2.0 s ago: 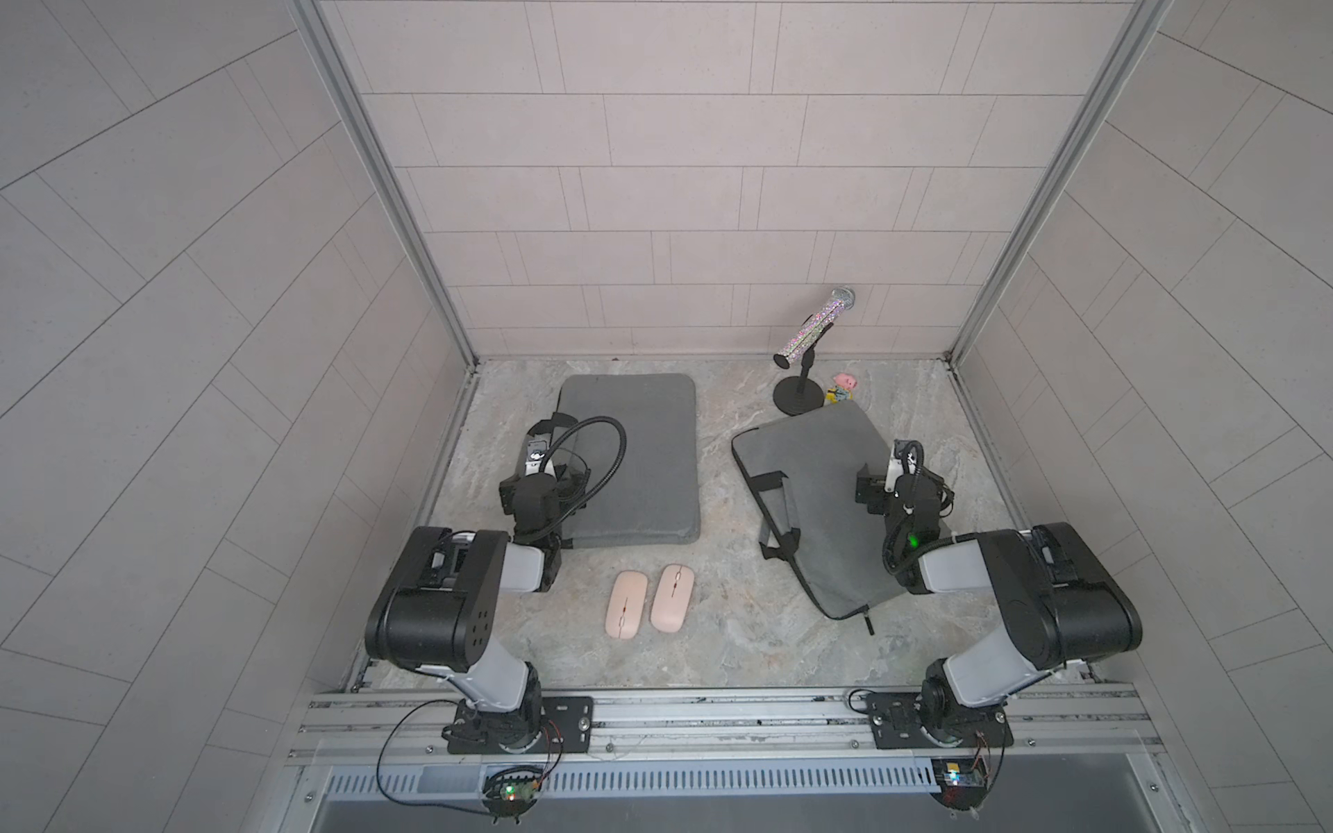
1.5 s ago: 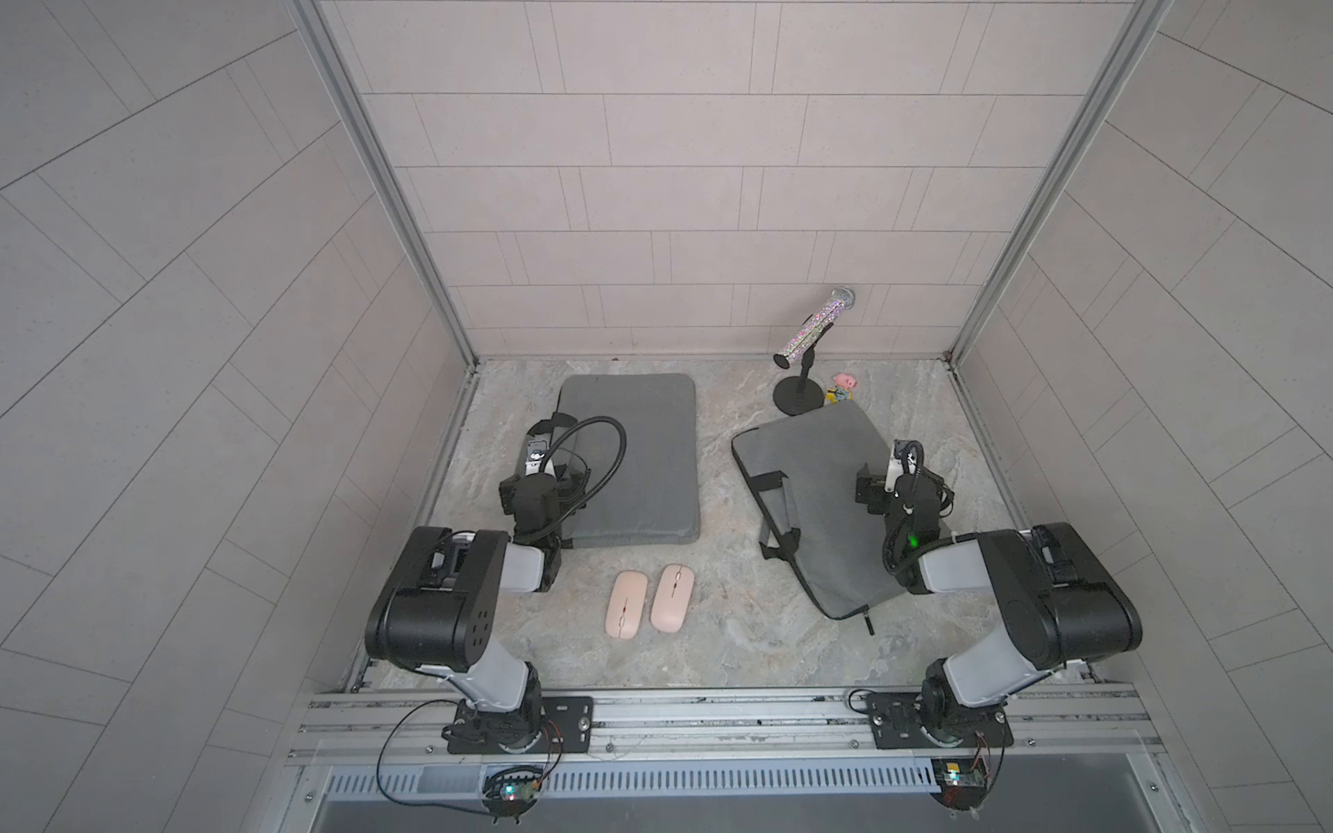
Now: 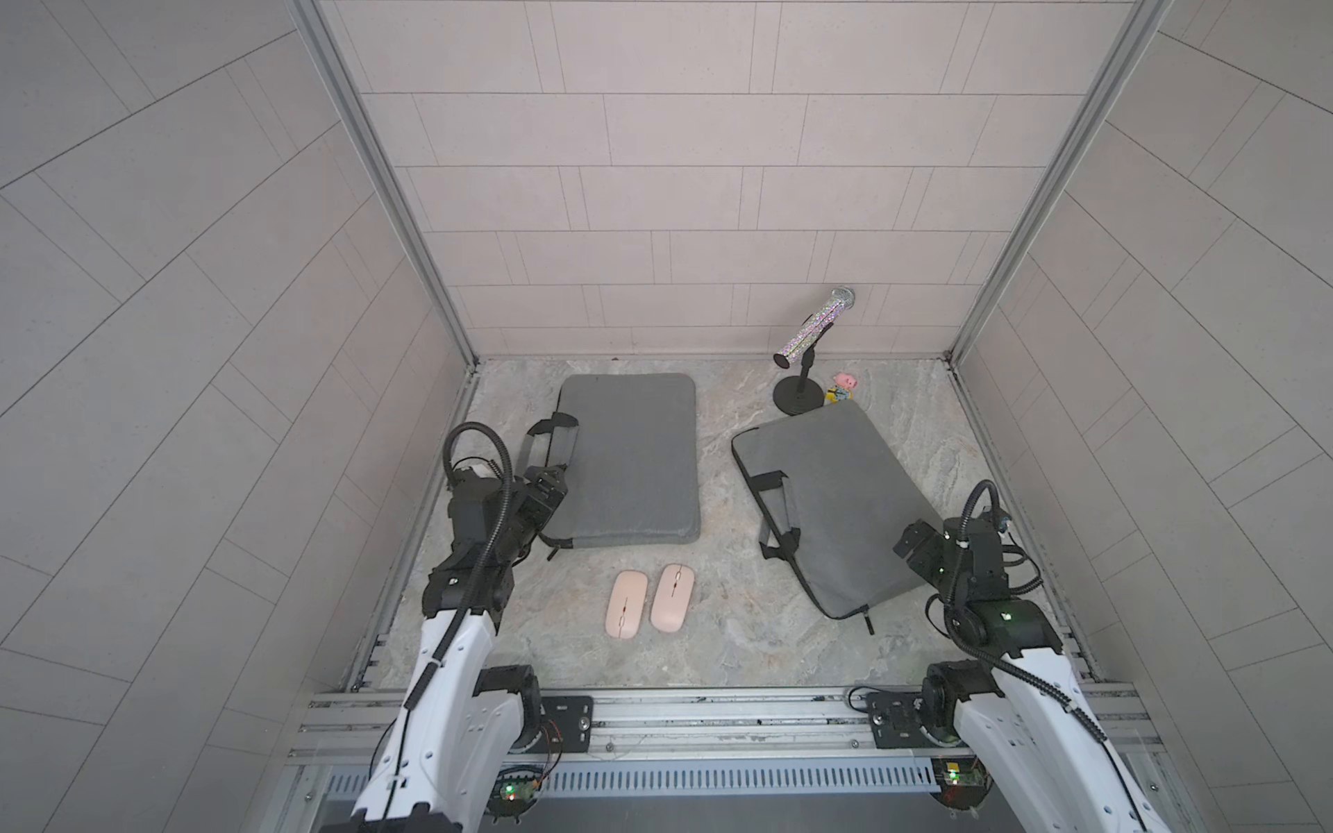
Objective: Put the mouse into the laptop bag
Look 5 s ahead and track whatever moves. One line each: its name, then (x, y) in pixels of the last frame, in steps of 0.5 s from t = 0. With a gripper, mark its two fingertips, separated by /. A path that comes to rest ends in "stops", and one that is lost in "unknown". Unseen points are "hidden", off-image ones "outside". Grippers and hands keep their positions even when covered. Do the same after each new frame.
grey laptop bag: (837, 506) (837, 506) (827, 499) (813, 487) (814, 486) (814, 485) (814, 485) (814, 485) (821, 484) (828, 487) (834, 489)
left gripper: (548, 471)/(567, 485) (645, 497)/(658, 515) (715, 513)/(722, 531) (726, 519)/(731, 534) (715, 529)/(719, 545) (709, 533)/(713, 550) (709, 535)/(713, 552) (714, 533)/(719, 550) (736, 520)/(742, 534) (763, 508)/(771, 521) (770, 509)/(779, 522)
right gripper: (898, 548)/(914, 527) (885, 561)/(900, 540) (856, 568)/(869, 548) (823, 573)/(832, 556) (817, 589)/(826, 575) (800, 596)/(809, 584) (793, 593)/(803, 583) (789, 591)/(800, 581) (812, 595)/(822, 586) (826, 597)/(837, 589) (814, 606)/(823, 596)

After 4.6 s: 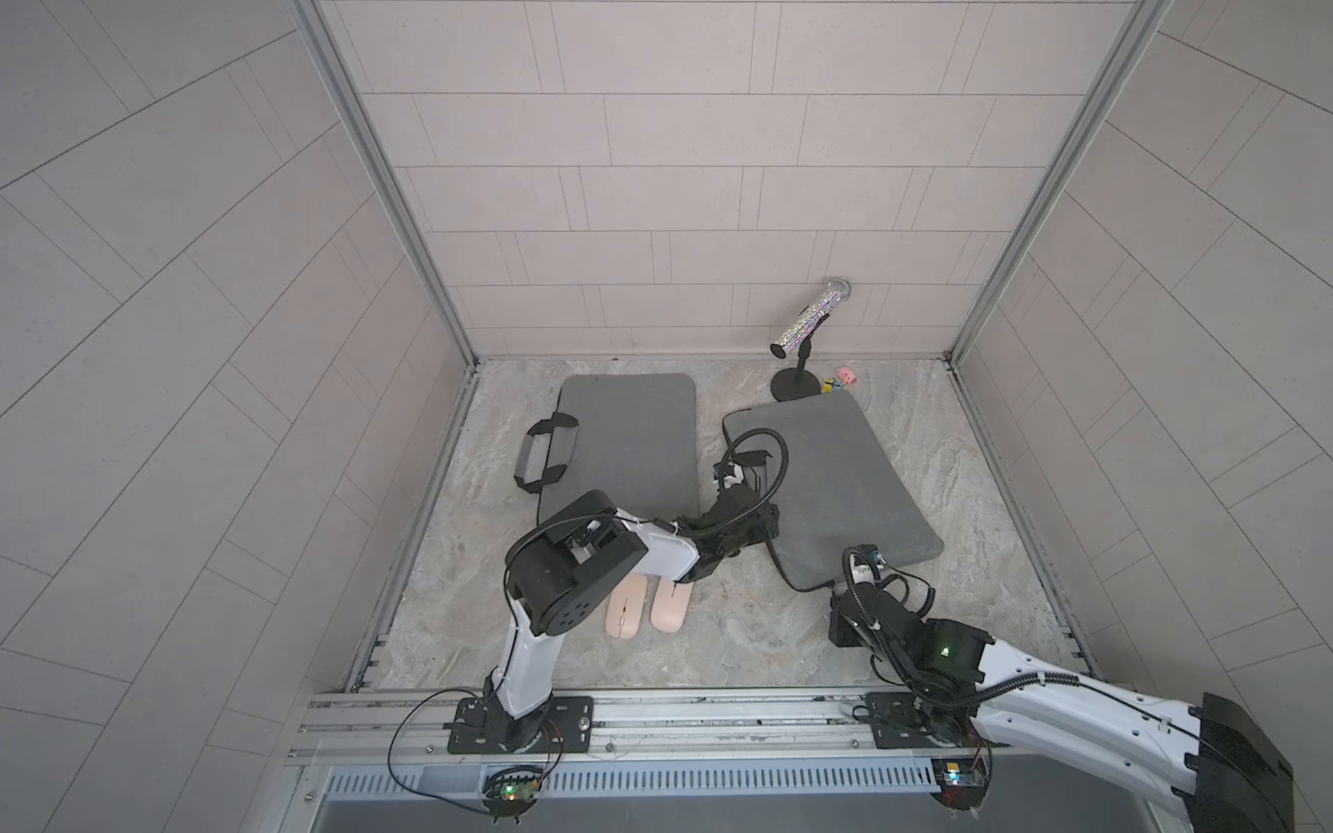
grey laptop bag: (829, 487) (835, 489) (841, 496) (856, 485) (863, 485) (862, 490) (856, 499) (851, 503) (853, 503) (861, 512) (852, 523)
left gripper: (769, 506)/(777, 519) (771, 510)/(779, 523) (777, 531)/(785, 544) (754, 504)/(764, 521) (764, 471)/(775, 486) (767, 482)/(777, 497) (766, 522)/(774, 536) (756, 508)/(765, 523) (748, 457)/(757, 472) (759, 484)/(767, 499) (762, 536)/(771, 551)
right gripper: (829, 598)/(839, 589) (810, 608)/(819, 598) (802, 608)/(810, 596) (860, 608)/(871, 598) (869, 611)/(880, 599) (868, 612)/(878, 600) (859, 612)/(869, 600) (859, 611)/(869, 598) (868, 609)/(879, 596) (857, 608)/(867, 595) (836, 601)/(844, 589)

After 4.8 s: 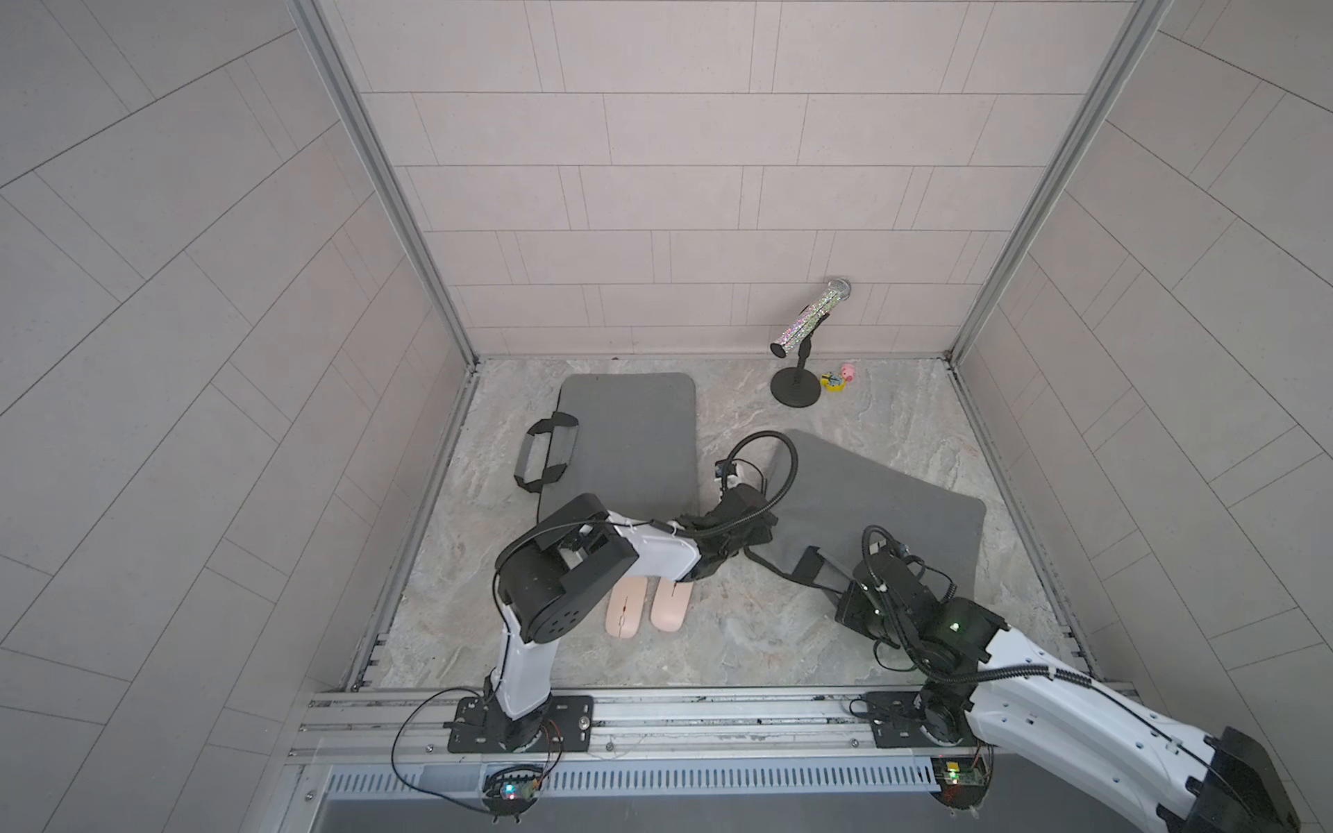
grey laptop bag: (866, 525) (831, 521) (837, 518) (844, 512) (856, 513) (862, 518) (854, 529) (822, 514) (827, 523) (849, 519) (876, 526)
left gripper: (766, 512)/(775, 527) (756, 571)/(764, 587) (769, 558)/(777, 574) (764, 523)/(773, 538) (764, 480)/(773, 496) (764, 480)/(772, 496) (755, 507)/(764, 521) (733, 535)/(743, 550) (763, 578)/(770, 594) (789, 576)/(797, 592) (803, 551)/(812, 567)
right gripper: (837, 604)/(846, 591) (833, 598)/(841, 585) (838, 598)/(847, 585) (847, 592)/(856, 580) (861, 596)/(869, 583) (845, 598)/(853, 586) (816, 603)/(824, 590) (850, 582)/(858, 569) (860, 586)/(868, 574) (856, 598)/(865, 585) (843, 603)/(852, 591)

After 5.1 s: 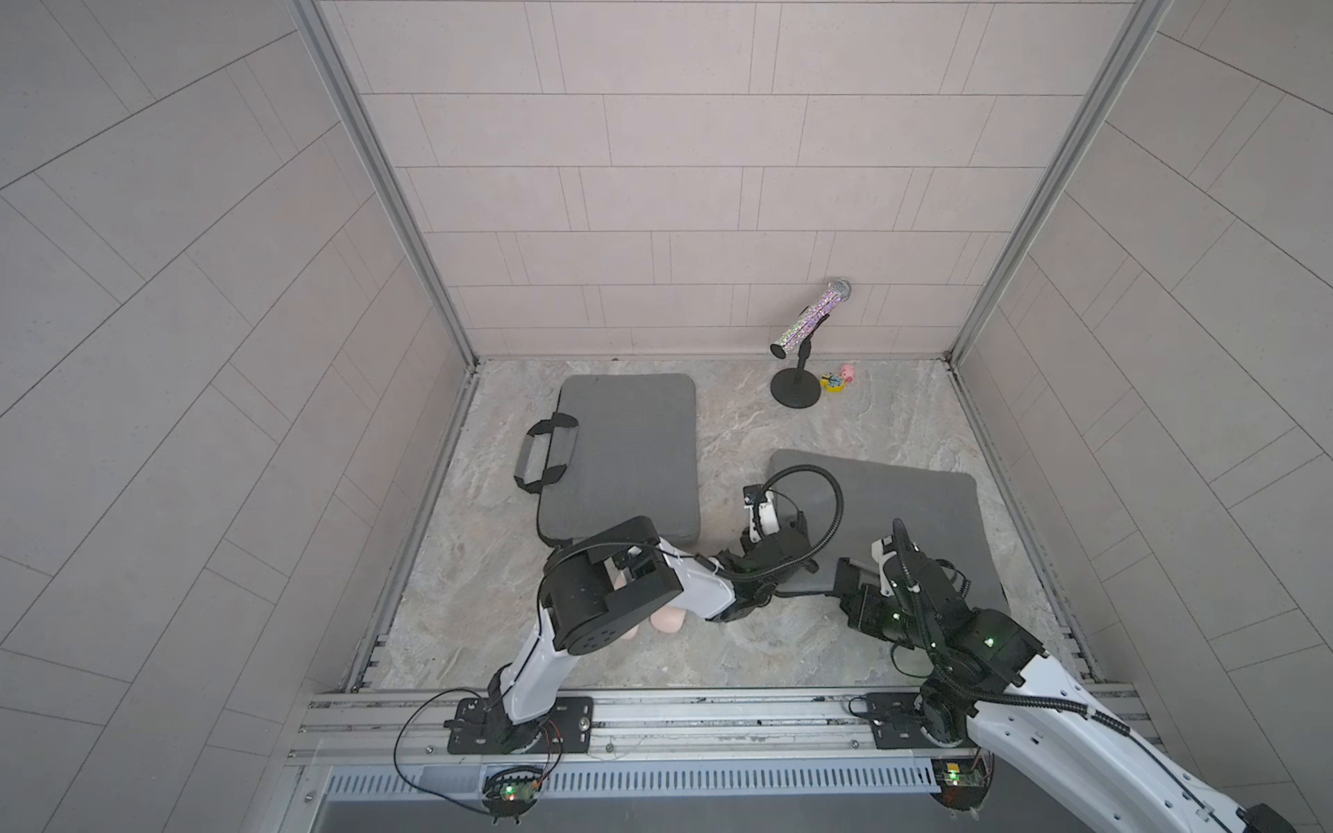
grey laptop bag: (883, 529) (882, 528) (883, 527) (869, 523) (852, 520) (835, 523) (836, 519) (859, 504) (864, 498) (865, 498) (877, 498)
left gripper: (806, 544)/(814, 560) (783, 518)/(792, 535) (756, 476)/(766, 493) (749, 487)/(759, 503) (745, 505)/(755, 520) (742, 525)/(751, 542) (774, 577)/(780, 593) (808, 578)/(816, 594) (826, 556)/(834, 573) (776, 497)/(785, 514) (770, 487)/(778, 503)
right gripper: (839, 604)/(848, 591) (843, 605)/(852, 593) (853, 608)/(861, 595) (857, 606)/(866, 593) (861, 603)/(870, 590) (871, 597)/(880, 585) (876, 582)/(885, 569) (869, 596)/(878, 583) (850, 600)/(859, 587) (859, 602)/(867, 589) (864, 604)/(872, 591)

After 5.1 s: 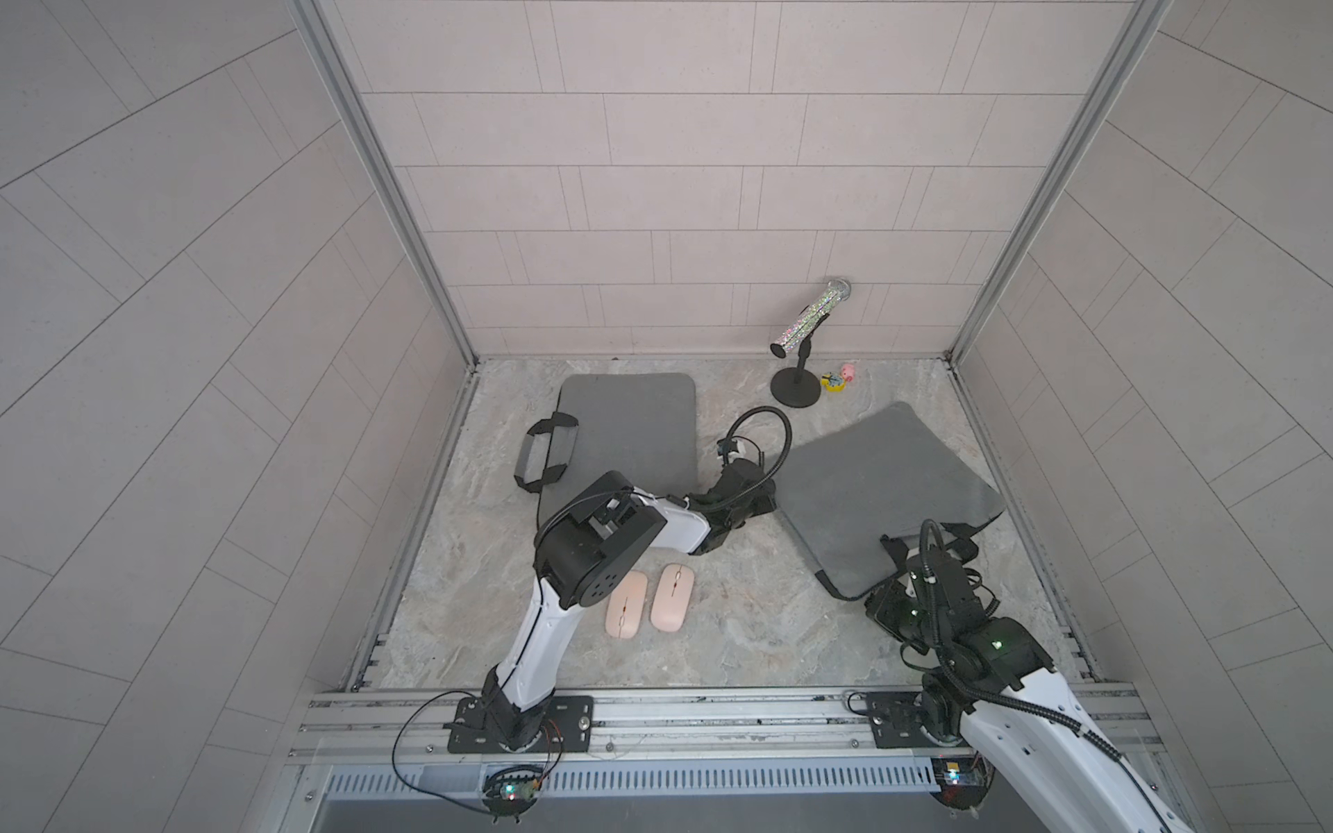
grey laptop bag: (879, 498) (881, 506) (856, 505) (848, 507) (860, 514) (860, 506) (863, 500) (873, 500) (876, 503) (882, 508) (896, 516)
left gripper: (769, 485)/(777, 502) (766, 495)/(775, 512) (753, 524)/(761, 541) (757, 547)/(765, 563) (777, 560)/(786, 577) (817, 593)/(823, 610) (837, 590)/(844, 606) (830, 577)/(838, 594) (801, 549)/(809, 566) (804, 539)/(813, 556) (807, 550)/(816, 566)
right gripper: (864, 604)/(873, 591) (847, 617)/(855, 605) (849, 616)/(858, 603) (865, 619)/(873, 606) (879, 628)/(887, 616) (874, 617)/(882, 604) (871, 611)/(880, 598) (867, 614)/(876, 601) (869, 623)/(878, 610) (860, 631)/(869, 619) (842, 631)/(850, 619)

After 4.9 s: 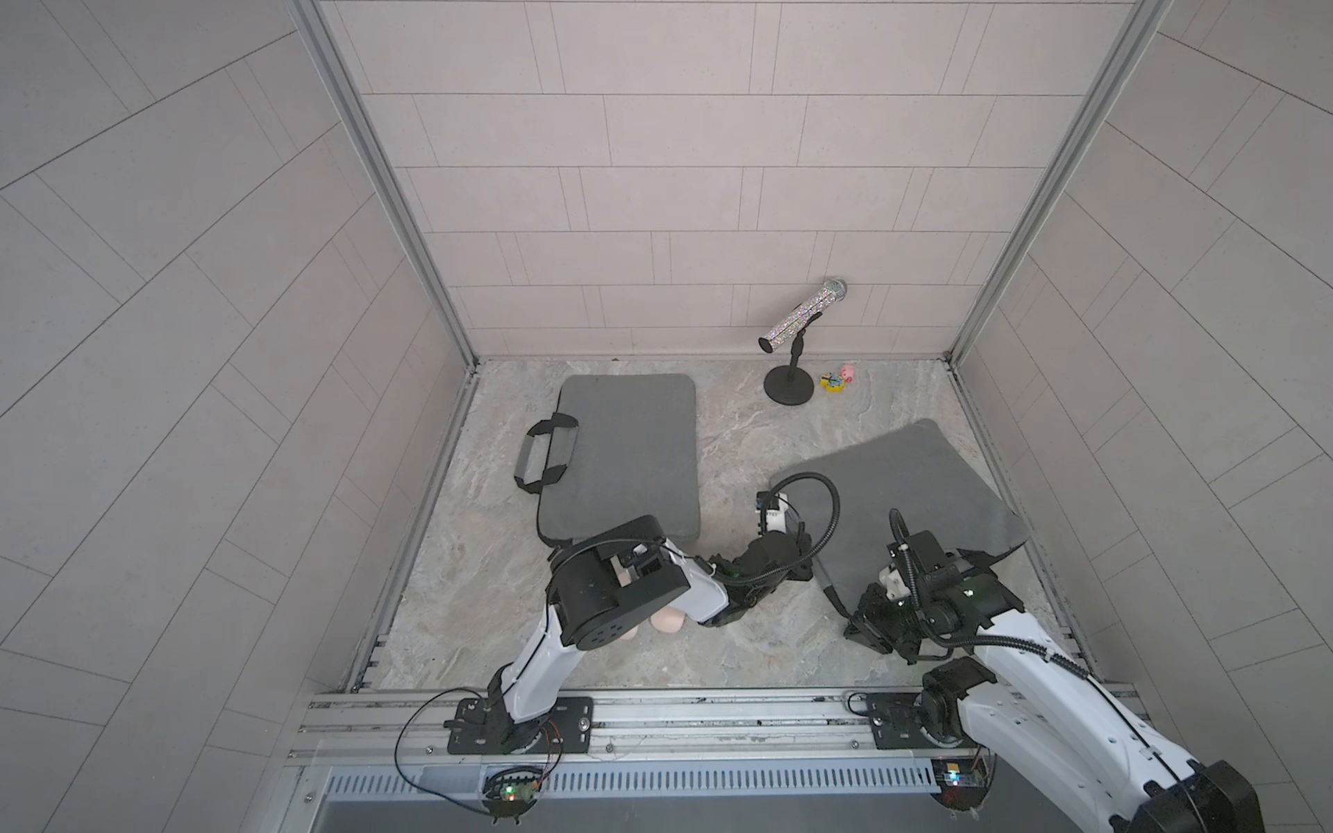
grey laptop bag: (896, 516) (896, 514) (900, 514) (896, 514) (878, 513) (852, 511) (859, 512) (875, 510) stops
left gripper: (806, 548)/(814, 564) (812, 558)/(821, 575) (810, 519)/(819, 535) (796, 527)/(804, 544) (785, 541)/(793, 557) (777, 571)/(785, 588) (792, 576)/(799, 593) (800, 554)/(808, 571) (806, 563)/(813, 580) (814, 579)/(820, 595) (812, 581)/(819, 598)
right gripper: (844, 633)/(852, 621) (835, 623)/(844, 610) (837, 621)/(846, 608) (829, 621)/(837, 608) (828, 620)/(837, 607) (837, 625)/(845, 612) (835, 626)/(843, 613) (825, 620)/(834, 607) (825, 628)/(833, 614) (818, 633)/(825, 618) (810, 629)/(819, 614)

